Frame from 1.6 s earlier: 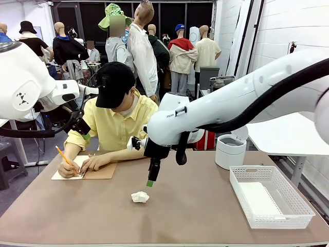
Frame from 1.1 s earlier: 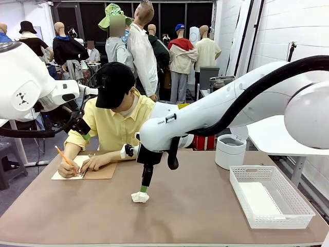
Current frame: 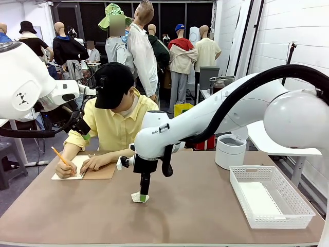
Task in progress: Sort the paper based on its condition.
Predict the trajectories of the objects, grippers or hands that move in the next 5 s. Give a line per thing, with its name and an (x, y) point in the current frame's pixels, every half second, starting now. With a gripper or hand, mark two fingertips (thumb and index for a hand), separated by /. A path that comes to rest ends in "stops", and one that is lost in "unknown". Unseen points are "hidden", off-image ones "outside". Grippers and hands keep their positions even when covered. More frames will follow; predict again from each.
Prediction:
crumpled white paper ball: (140, 197) (140, 197) (139, 197) (139, 197) (140, 192) (165, 162) (180, 151) (191, 146) (210, 138) (226, 133) (233, 134)
orange pencil: (64, 161) (64, 161) (64, 161) (64, 161) (63, 160) (61, 160) (60, 160) (59, 160) (59, 159) (59, 159) (55, 160)
hand on the left: (72, 169)/(74, 174) (72, 169)/(74, 174) (72, 168)/(74, 174) (72, 168)/(73, 173) (70, 167)/(71, 173) (69, 168)/(71, 173) (68, 168)/(70, 173) (67, 168)/(69, 173) (66, 167)/(68, 173) (66, 167)/(68, 172) (63, 167)/(65, 173)
robot's right gripper: (143, 188)/(142, 201) (143, 190)/(142, 203) (143, 192)/(141, 204) (141, 197)/(141, 202) (142, 197)/(141, 198) (167, 165)/(166, 165) (194, 152)/(194, 152) (194, 152)/(193, 152) (212, 137)/(212, 138) (227, 136)/(226, 137) (235, 135)/(234, 136)

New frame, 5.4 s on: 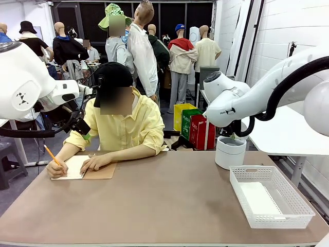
hand on the left: (63, 168)/(65, 173) (62, 167)/(65, 173) (62, 167)/(64, 173) (61, 167)/(63, 172) (60, 167)/(62, 173) (58, 168)/(60, 173) (58, 168)/(60, 173) (57, 168)/(59, 173) (57, 168)/(58, 173) stops
robot's right gripper: (235, 137)/(234, 138) (235, 139)/(234, 140) (234, 139)/(234, 140) (235, 138)/(231, 142) (236, 132)/(227, 142) (236, 127)/(224, 139) (236, 127)/(224, 139) (236, 127)/(224, 139) (236, 127)/(224, 139) (217, 124)/(205, 134) (201, 126)/(189, 134)

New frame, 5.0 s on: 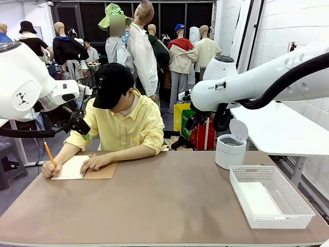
white notebook page: (71, 168) (71, 168) (71, 168) (71, 168) (71, 168) (71, 168) (71, 168) (71, 168) (72, 167) (74, 166) (76, 163)
orange pencil: (51, 158) (50, 159) (57, 156) (51, 157) (46, 159) (67, 157) (99, 158) (127, 162) (133, 167) stops
hand on the left: (55, 168)/(56, 174) (54, 168)/(56, 174) (57, 165)/(58, 170) (53, 167)/(55, 172) (50, 168)/(52, 174) (65, 162)/(66, 169) (75, 159)/(74, 166) (77, 163)/(73, 170) (81, 170)/(76, 177) (82, 165)/(77, 172) (83, 164)/(78, 169)
hand on the right: (89, 155)/(80, 171) (89, 155)/(80, 171) (88, 152)/(81, 169) (88, 155)/(81, 169) (87, 158)/(81, 169) (88, 155)/(85, 165) (103, 154)/(102, 162) (124, 157)/(123, 164) (129, 163)/(132, 167) (116, 164)/(119, 168) (94, 160)/(87, 171)
robot's right gripper: (201, 126)/(189, 134) (198, 131)/(186, 138) (198, 130)/(186, 137) (195, 125)/(182, 131) (190, 123)/(178, 130) stops

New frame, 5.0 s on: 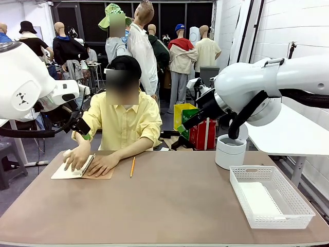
white notebook page: (76, 163) (80, 161) (83, 158) (82, 156) (84, 153) (96, 147) (107, 141) (116, 138) (121, 140) (125, 141) (121, 138)
hand on the left: (83, 164)/(78, 169) (86, 164)/(76, 174) (96, 157)/(89, 165) (90, 155)/(85, 163) (88, 151)/(83, 159) (99, 144)/(95, 150) (109, 136)/(106, 141) (117, 133)/(114, 138) (120, 138)/(117, 142) (123, 140)/(119, 145) (121, 137)/(119, 142)
hand on the right: (94, 160)/(87, 171) (95, 161)/(87, 172) (95, 162)/(87, 172) (95, 162)/(87, 172) (96, 161)/(88, 171) (98, 156)/(91, 165) (100, 151)/(94, 159) (108, 147)/(101, 154) (123, 146)/(116, 150) (134, 144)/(126, 147) (128, 138)/(121, 142)

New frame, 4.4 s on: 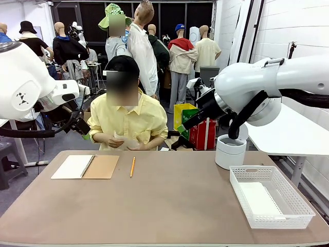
white notebook page: (125, 142) (122, 139) (119, 136) (118, 134) (120, 133) (116, 135) (111, 137) (116, 135) (119, 137) (124, 137) (132, 155)
hand on the left: (123, 141)/(119, 145) (121, 138)/(119, 142) (119, 134)/(119, 140) (118, 132)/(120, 138) (119, 131)/(122, 137) (116, 133)/(119, 138) (113, 135)/(115, 139) (114, 130)/(118, 134) (108, 127)/(112, 132) (101, 133)/(104, 141) (100, 137)/(102, 144)
hand on the right: (136, 145)/(127, 148) (130, 139)/(122, 143) (123, 134)/(117, 138) (121, 132)/(116, 135) (122, 131)/(117, 134) (121, 130)/(118, 135) (120, 130)/(118, 137) (119, 129)/(110, 135) (117, 132)/(115, 135) (122, 132)/(119, 135) (129, 148)/(126, 153)

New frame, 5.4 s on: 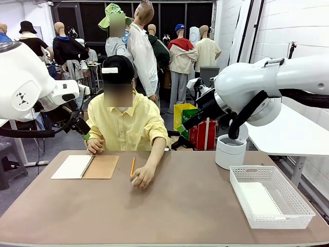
white notebook page: (138, 182) (137, 185) (137, 189) stops
orange pencil: (133, 167) (133, 167) (133, 167) (133, 167) (133, 167) (133, 167) (133, 167) (133, 167) (129, 165) (118, 159) (113, 161)
hand on the right: (131, 179)/(134, 185) (135, 166)/(137, 172) (138, 154)/(141, 159) (139, 149)/(142, 154) (139, 150)/(141, 154) (138, 150)/(141, 154) (138, 150)/(140, 155) (135, 154)/(138, 157) (127, 157)/(132, 159) (118, 153)/(122, 156) (114, 154)/(119, 156)
robot's right gripper: (190, 123)/(179, 130) (190, 123)/(179, 130) (189, 124)/(178, 131) (171, 131)/(162, 141) (160, 144)/(153, 156) (161, 143)/(154, 156) (154, 154)/(148, 167) (143, 171)/(140, 185) (142, 171)/(140, 185) (142, 172)/(140, 186) (141, 176)/(139, 190)

